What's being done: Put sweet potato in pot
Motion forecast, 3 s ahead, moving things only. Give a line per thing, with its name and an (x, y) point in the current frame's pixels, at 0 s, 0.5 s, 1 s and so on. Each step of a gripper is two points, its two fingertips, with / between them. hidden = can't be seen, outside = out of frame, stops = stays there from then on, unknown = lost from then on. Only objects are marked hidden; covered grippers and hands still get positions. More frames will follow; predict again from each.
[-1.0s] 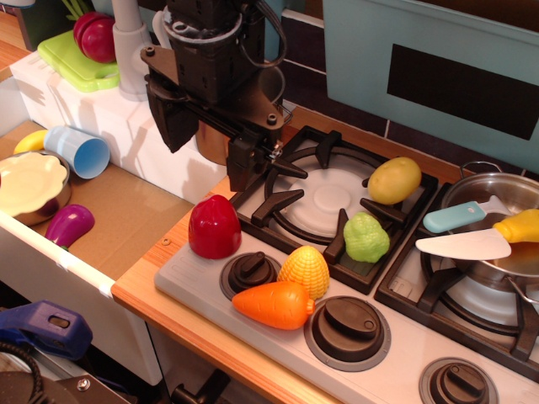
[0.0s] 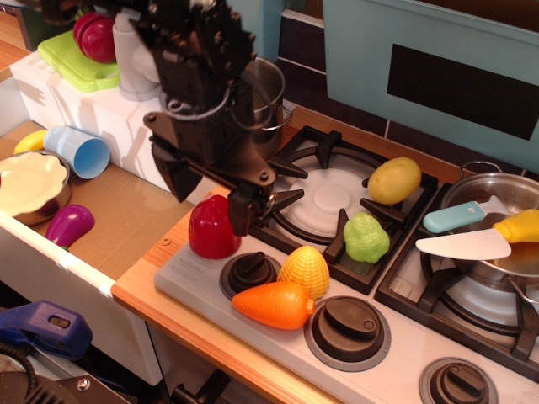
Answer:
red toy sweet potato: (214, 227) (214, 227) (214, 226) (197, 183) (170, 110) (192, 101) (213, 91)
black robot gripper: (181, 201)/(241, 235) (180, 219)/(236, 249) (190, 221)/(241, 247) (175, 177)/(223, 206) (152, 103)/(194, 137) (169, 73)/(205, 109) (187, 44)/(217, 81)

